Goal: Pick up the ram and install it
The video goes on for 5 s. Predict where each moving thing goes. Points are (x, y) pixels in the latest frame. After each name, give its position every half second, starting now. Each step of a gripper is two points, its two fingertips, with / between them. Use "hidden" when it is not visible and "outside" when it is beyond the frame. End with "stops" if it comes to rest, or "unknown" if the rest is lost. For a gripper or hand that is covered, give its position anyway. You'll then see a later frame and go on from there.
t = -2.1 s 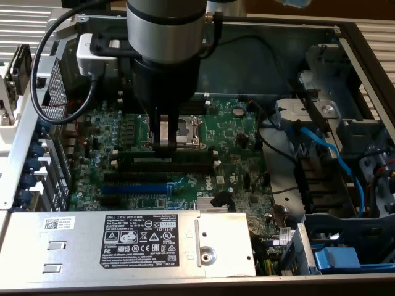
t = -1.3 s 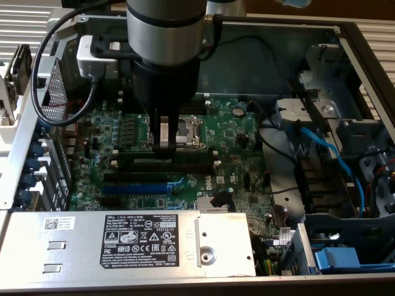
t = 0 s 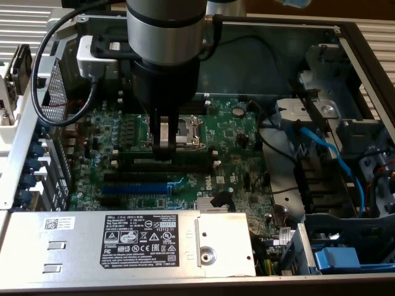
gripper: (163, 156)/(163, 157) (163, 152)/(163, 161) (163, 152)/(163, 161) (163, 147)/(163, 156) (163, 147)/(163, 156) (163, 147)/(163, 156) (163, 147)/(163, 155) (163, 151)/(163, 151) (163, 151)/(163, 151) (163, 151)/(163, 151) (169, 151)/(169, 151)

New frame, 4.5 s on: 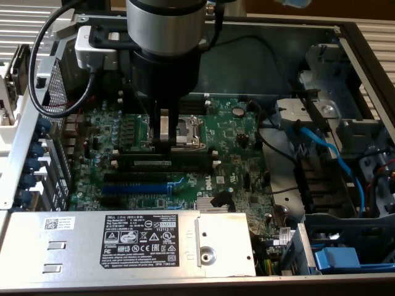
gripper: (163, 151)/(163, 151) (169, 151)/(169, 151) (170, 151)/(170, 151) stops

